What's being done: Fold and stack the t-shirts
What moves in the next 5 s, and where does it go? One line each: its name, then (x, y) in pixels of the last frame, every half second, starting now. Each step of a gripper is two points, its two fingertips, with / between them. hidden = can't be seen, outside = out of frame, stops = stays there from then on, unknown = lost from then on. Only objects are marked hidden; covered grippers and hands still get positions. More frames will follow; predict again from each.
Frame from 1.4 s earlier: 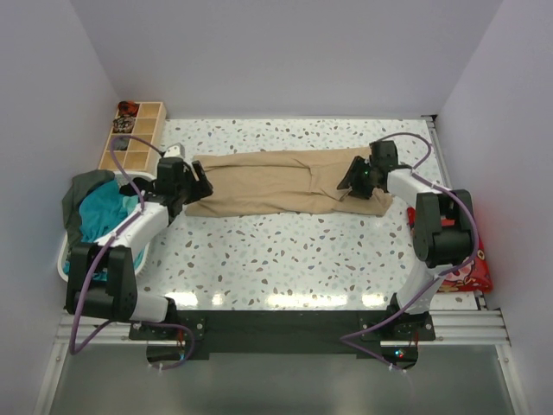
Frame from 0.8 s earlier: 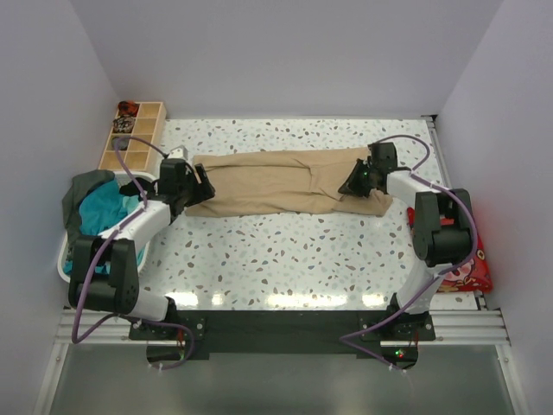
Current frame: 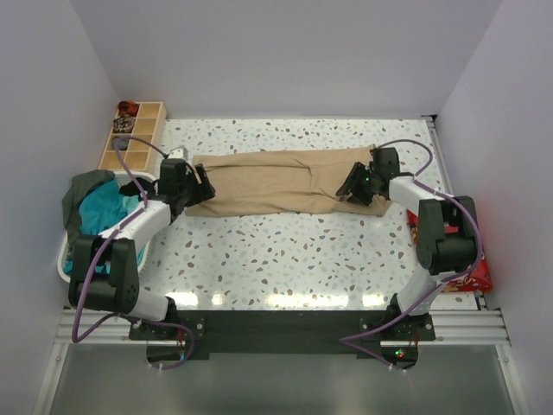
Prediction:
tan t-shirt: (289, 182) (289, 182) (289, 182) (289, 182) (289, 182) (292, 181) (297, 192) (301, 219) stops
robot's left gripper: (194, 197)/(213, 190) (194, 198)/(214, 191) (195, 198)/(214, 192) (198, 198)/(217, 192) (215, 164)/(235, 159) (228, 175)/(246, 171) (260, 226)/(279, 226) (280, 274)/(298, 280) (260, 152)/(286, 154) (284, 148)/(305, 153) (279, 143)/(300, 147)
robot's right gripper: (338, 193)/(348, 199) (338, 196)/(342, 198) (335, 174)/(335, 174) (318, 157)/(326, 163) (336, 162)/(349, 167) (336, 174)/(348, 180) (321, 149)/(333, 154) (297, 152)/(307, 157) (317, 134)/(332, 137) (328, 174)/(344, 177) (315, 183)/(328, 187)

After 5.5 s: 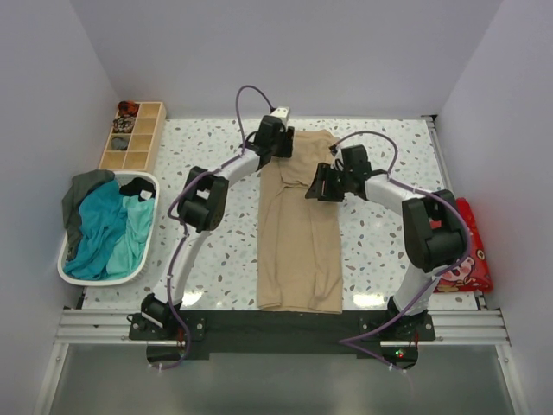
robot's left gripper: (279, 146)/(292, 148) (283, 146)/(283, 146) (281, 140)/(281, 140) (278, 141)/(284, 142) (281, 142)/(281, 142) (270, 127)/(270, 127) (255, 138)/(279, 138) (248, 187)/(274, 187) (247, 260)/(273, 264) (252, 288)/(277, 292) (259, 301)/(273, 303)
robot's right gripper: (306, 196)/(318, 198) (310, 212)/(319, 214) (308, 210)/(318, 213) (305, 209)/(316, 212) (305, 209)/(316, 211) (305, 209)/(316, 212) (308, 209)/(319, 212) (329, 212)/(345, 214) (337, 262)/(351, 265) (343, 291)/(358, 297) (335, 295)/(349, 301)

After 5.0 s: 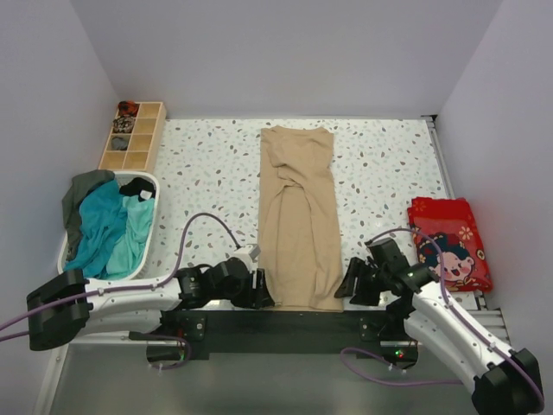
tan t-shirt: (299, 220) (299, 220) (299, 220) (298, 212) (299, 203) (299, 194) (300, 186) (300, 186) (299, 185) (298, 184) (294, 188)
robot's left gripper: (259, 300)/(273, 303) (261, 302)/(270, 303) (261, 301)/(262, 301) (263, 283)/(263, 283) (262, 237)/(262, 237) (268, 211)/(269, 211) (267, 185)/(284, 188) (259, 185)/(276, 188) (282, 210)/(293, 215) (277, 219)/(290, 223) (268, 214)/(282, 218)
robot's right gripper: (336, 296)/(350, 302) (332, 295)/(338, 298) (335, 294)/(335, 294) (332, 270)/(332, 270) (324, 233)/(324, 233) (324, 211)/(324, 211) (323, 198)/(335, 199) (323, 184)/(337, 185) (317, 210)/(326, 211) (312, 214)/(320, 215) (311, 193)/(319, 194)

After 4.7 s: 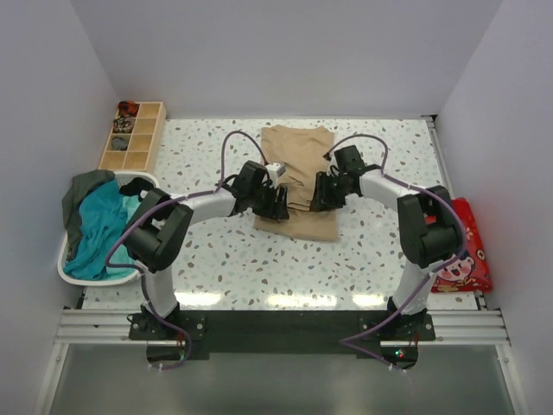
tan t-shirt: (297, 183) (291, 192) (287, 198) stops
robot's left gripper: (274, 213)/(288, 217) (264, 221)/(278, 224) (266, 230)/(282, 234) (267, 191)/(286, 196) (252, 196)/(272, 202) (260, 201)/(268, 204) (265, 179)/(265, 179) (238, 210)/(254, 213) (239, 196)/(261, 201) (248, 221)/(268, 227) (255, 216)/(272, 221)
robot's right gripper: (311, 208)/(320, 209) (314, 188)/(322, 189) (313, 180)/(323, 180) (303, 219)/(311, 220) (296, 225)/(304, 226) (292, 232)/(300, 233) (293, 235)/(300, 235) (296, 230)/(304, 230) (297, 222)/(305, 222) stops

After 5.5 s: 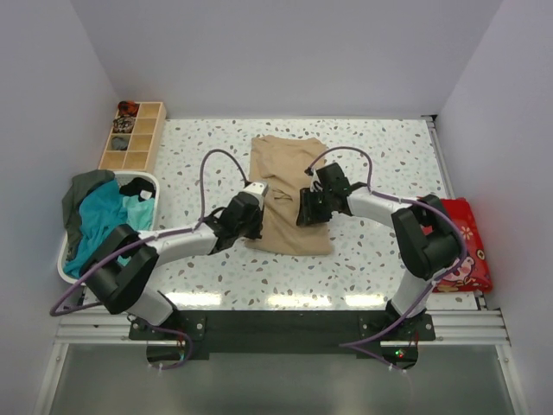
tan t-shirt: (289, 195) (288, 195) (289, 196) (289, 196) (288, 196) (288, 196) (288, 196) (288, 196) (287, 198) (288, 206) (291, 210)
robot's left gripper: (261, 226)/(261, 226) (252, 237)/(252, 237) (235, 227)/(253, 229) (266, 209)/(282, 214) (259, 225)/(275, 229) (255, 207)/(272, 212) (232, 241)/(253, 244) (243, 248)/(262, 251) (256, 254)/(259, 254) (252, 260)/(252, 260) (252, 268)/(252, 268)
robot's right gripper: (298, 223)/(306, 222) (298, 222)/(307, 221) (298, 217)/(308, 216) (299, 209)/(310, 208) (310, 217)/(320, 216) (313, 210)/(329, 208) (319, 238)/(336, 240) (313, 247)/(329, 251) (312, 249)/(314, 250) (319, 254)/(319, 254) (324, 260)/(325, 260)

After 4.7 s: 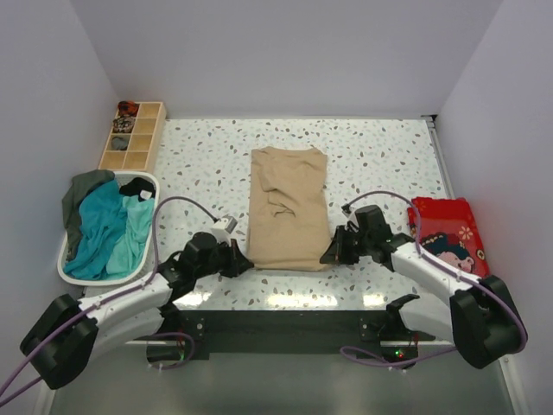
tan t-shirt: (289, 209) (292, 211) (291, 196) (291, 188) (291, 187) (291, 187) (292, 185) (294, 184) (295, 183) (295, 183) (284, 187)
robot's left gripper: (252, 264)/(252, 264) (256, 252)/(256, 252) (262, 196)/(262, 196) (255, 150)/(275, 152) (258, 149)/(279, 153) (269, 163)/(287, 166) (260, 164)/(277, 166) (258, 163)/(275, 165) (244, 167)/(264, 168) (236, 187)/(257, 188) (240, 190)/(261, 190)
robot's right gripper: (321, 260)/(322, 260) (323, 248)/(324, 248) (314, 198)/(316, 198) (307, 157)/(327, 161) (301, 151)/(319, 153) (292, 156)/(308, 160) (299, 156)/(316, 160) (310, 155)/(329, 158) (325, 155)/(347, 159) (319, 175)/(338, 181) (303, 178)/(318, 183)

